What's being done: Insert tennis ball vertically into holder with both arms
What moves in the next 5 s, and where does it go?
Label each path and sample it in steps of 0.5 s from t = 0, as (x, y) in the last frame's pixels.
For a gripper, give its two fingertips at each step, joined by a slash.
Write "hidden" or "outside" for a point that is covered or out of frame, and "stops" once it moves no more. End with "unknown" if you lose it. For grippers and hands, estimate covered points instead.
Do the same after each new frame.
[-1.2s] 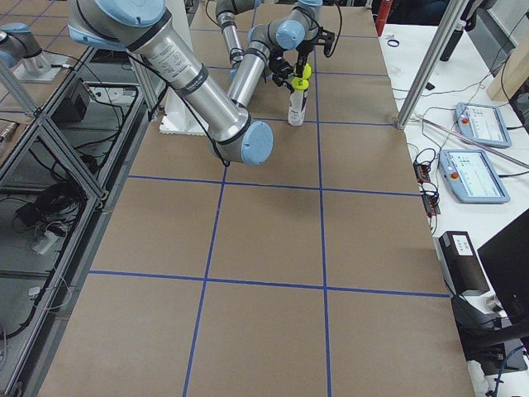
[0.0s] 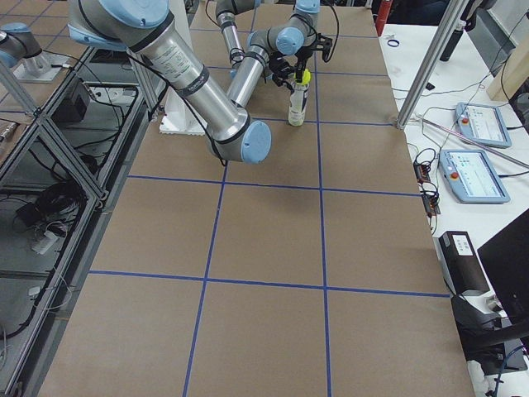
yellow tennis ball: (303, 77) (302, 78) (301, 82) (299, 93) (298, 104) (298, 105) (298, 105) (298, 105) hidden hidden (298, 105)
robot's left gripper: (306, 81)/(291, 89) (306, 82)/(291, 90) (307, 82)/(292, 90) (307, 83)/(293, 90) (307, 83)/(293, 90) (307, 79)/(292, 87) (300, 59)/(285, 65) (310, 39)/(300, 45) (330, 27)/(326, 35) (331, 17)/(329, 26) (321, 6)/(319, 15)
robot's right gripper: (302, 71)/(299, 82) (302, 72)/(299, 83) (301, 73)/(298, 84) (301, 73)/(298, 84) (302, 70)/(298, 86) (309, 72)/(305, 88) (316, 82)/(313, 99) (327, 113)/(327, 129) (334, 137)/(336, 155) (337, 154)/(339, 172) (330, 181)/(334, 203)

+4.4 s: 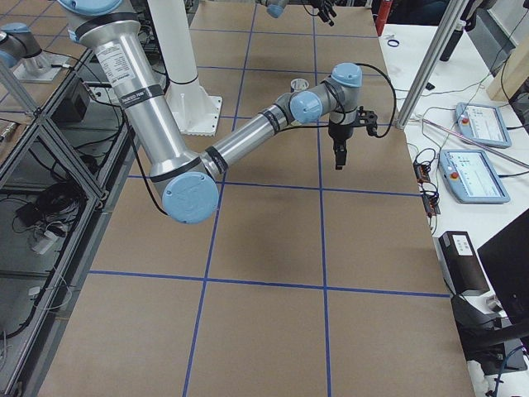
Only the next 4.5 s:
robot's left gripper: (333, 18)/(331, 27) (323, 8)/(321, 17) outside/(309, 6) outside/(307, 5) stops
robot's right gripper: (336, 151)/(338, 169) (332, 176)/(336, 197) (316, 206)/(318, 230) (307, 218)/(308, 242) (309, 220)/(309, 245) (312, 214)/(312, 238) (313, 210)/(314, 234) (312, 208)/(313, 232) (309, 216)/(308, 240) (308, 218)/(307, 243)

